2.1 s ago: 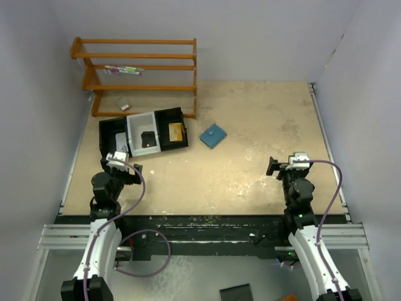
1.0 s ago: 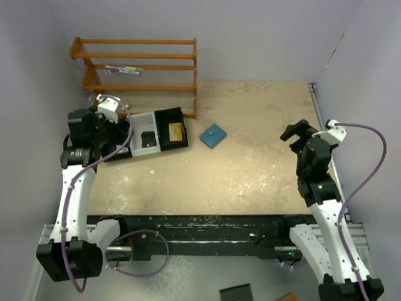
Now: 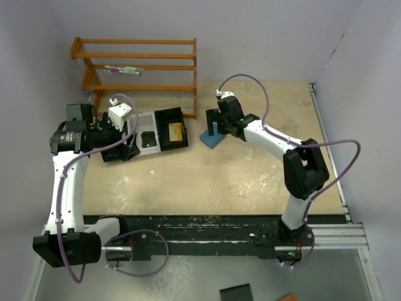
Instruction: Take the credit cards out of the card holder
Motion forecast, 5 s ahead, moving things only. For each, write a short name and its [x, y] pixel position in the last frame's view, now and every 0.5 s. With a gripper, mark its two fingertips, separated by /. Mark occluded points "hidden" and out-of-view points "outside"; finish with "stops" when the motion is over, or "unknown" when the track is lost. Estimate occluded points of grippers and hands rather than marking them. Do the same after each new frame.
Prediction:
blue card holder: [213, 135] [213, 135] [213, 135] [214, 135] [216, 133] [217, 132] [219, 133] [223, 138] [212, 156] [207, 164] [206, 164]
robot's right gripper: [210, 129]/[230, 126] [207, 134]/[225, 129] [200, 142]/[217, 134] [206, 141]/[214, 137] [205, 145]/[209, 142] [209, 141]/[213, 138] [212, 138]/[217, 136] [217, 140]/[217, 140] [202, 169]/[202, 169] [195, 166]/[211, 161] [211, 159]/[225, 161]

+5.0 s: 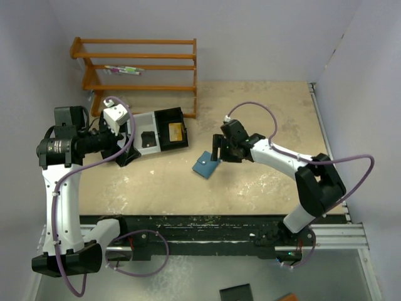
blue card holder: [206, 164] [204, 164] [199, 164] [197, 169] [196, 171] [190, 159] [189, 155] [187, 153] [185, 155] stops
robot's left gripper: [126, 139]/[142, 154] [126, 139]/[142, 154] [125, 141]/[141, 156] [158, 154]/[167, 172] [176, 150]/[185, 165] [175, 142]/[182, 152] [174, 142]/[181, 151] [180, 148]/[180, 149] [179, 152]/[179, 153] stops
robot's right gripper: [211, 159]/[226, 160] [203, 157]/[215, 163] [199, 152]/[207, 157] [207, 164]/[207, 164] [202, 162]/[202, 162] [197, 147]/[197, 147] [194, 143]/[194, 143] [191, 140]/[191, 140] [186, 147]/[188, 145] [185, 144]/[185, 142] [179, 148]/[179, 148]

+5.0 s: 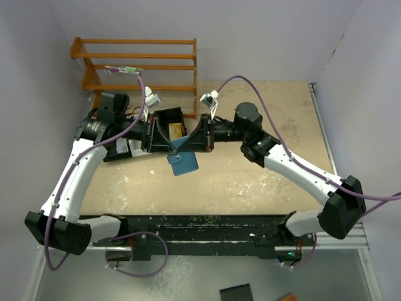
blue card holder: [182, 156] [184, 139] [177, 147] [174, 144] [170, 149] [169, 149] [167, 149] [179, 146] [179, 151] [181, 155] [179, 157]
robot's left gripper: [177, 150]/[178, 151] [158, 125]/[171, 140] [161, 136]/[173, 148] [161, 138]/[172, 150] [160, 140]/[169, 149] [165, 149]/[166, 149] [156, 142]/[156, 142] [152, 138]/[168, 154] [167, 149]/[172, 158] [169, 158]/[169, 159] [169, 157]/[169, 157]
robot's right gripper: [178, 148]/[178, 148] [183, 130]/[184, 130] [178, 137]/[179, 137] [174, 136]/[175, 136] [169, 140]/[170, 140] [169, 141]/[171, 141] [169, 139]/[170, 139] [182, 137]/[183, 137] [177, 141]/[178, 140] [180, 146]/[180, 145] [180, 146]/[184, 141]

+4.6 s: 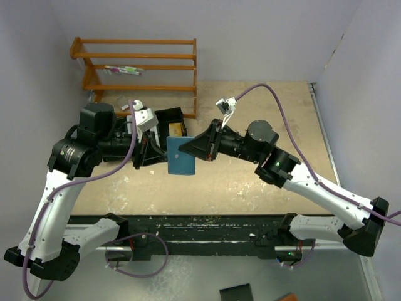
blue card holder: [181, 156] [178, 158] [176, 159] [174, 161] [174, 161] [174, 164] [174, 175] [171, 180] [174, 167] [179, 160] [181, 159]
robot's left gripper: [169, 159]/[169, 159] [168, 154]/[168, 155] [164, 146]/[164, 146] [165, 147]/[165, 147] [166, 148]/[167, 149] [163, 142]/[171, 153] [155, 153]/[163, 176] [161, 159]/[165, 176] [168, 164]/[168, 164] [174, 153]/[174, 153] [174, 154]/[174, 154]
robot's right gripper: [180, 146]/[181, 146] [181, 144]/[186, 139] [184, 149]/[195, 141] [173, 163]/[187, 147] [170, 162]/[180, 149] [174, 154]/[174, 154] [180, 160]/[180, 160] [172, 170]/[172, 170] [178, 161]/[179, 152] [197, 178]/[195, 167] [199, 178]/[198, 170]

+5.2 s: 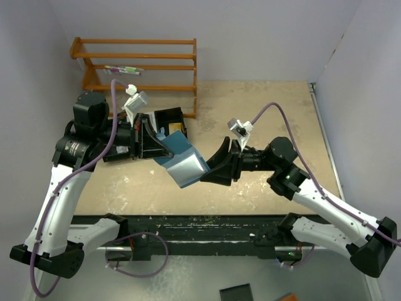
blue card holder: [182, 159] [180, 158] [173, 162] [171, 168] [173, 169] [174, 167] [175, 166] [174, 167] [184, 146] [192, 121] [185, 116]
gold credit card with black stripe: hidden hidden [170, 174] [171, 177] [173, 179] [175, 178] [176, 177] [175, 178] [180, 157] [184, 130] [178, 123]
robot's left gripper: [174, 154]/[174, 154] [173, 155]/[173, 155] [172, 153]/[173, 155] [171, 151]/[172, 155] [163, 147]/[169, 168] [162, 154]/[166, 164] [170, 161]/[170, 161] [170, 162]/[170, 162] [167, 149]/[172, 167] [167, 136]/[173, 150] [171, 136]/[171, 149]
robot's right gripper: [200, 178]/[199, 170] [195, 169]/[196, 161] [186, 155]/[187, 152] [175, 159]/[175, 159] [179, 164]/[179, 164] [178, 159]/[178, 159] [176, 162]/[180, 153] [174, 164]/[177, 154] [181, 148]/[181, 148] [200, 119]/[200, 119] [191, 115]/[191, 115]

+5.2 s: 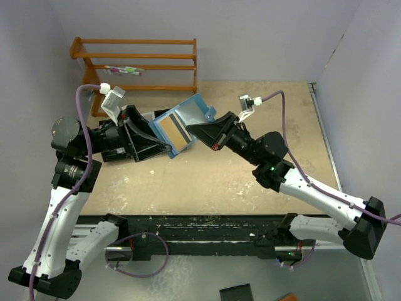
blue card holder: [182, 125] [182, 128] [182, 130] [178, 128] [183, 138] [186, 144] [186, 148] [186, 151] [187, 153] [187, 150] [187, 147]
gold credit card with black stripe: [176, 132] [176, 133] [176, 134] [172, 133] [177, 142] [180, 148] [180, 152] [179, 154] [181, 155] [184, 153] [185, 150]
robot's left gripper: [171, 136]/[171, 145] [172, 141]/[172, 142] [172, 141]/[173, 142] [167, 138]/[168, 138] [173, 147]/[174, 148] [174, 154]/[175, 155] [174, 158]/[173, 159] [173, 159]/[173, 160] [173, 159]/[173, 160] [174, 157]/[174, 158] [175, 153]/[175, 154]
robot's right gripper: [187, 126]/[187, 126] [189, 129]/[189, 129] [206, 115]/[211, 113] [196, 131]/[202, 125] [188, 154]/[194, 149] [191, 153]/[192, 149] [189, 147]/[189, 144] [188, 148]/[187, 147] [191, 150]/[191, 150] [196, 150]/[196, 150] [193, 150]/[192, 149]

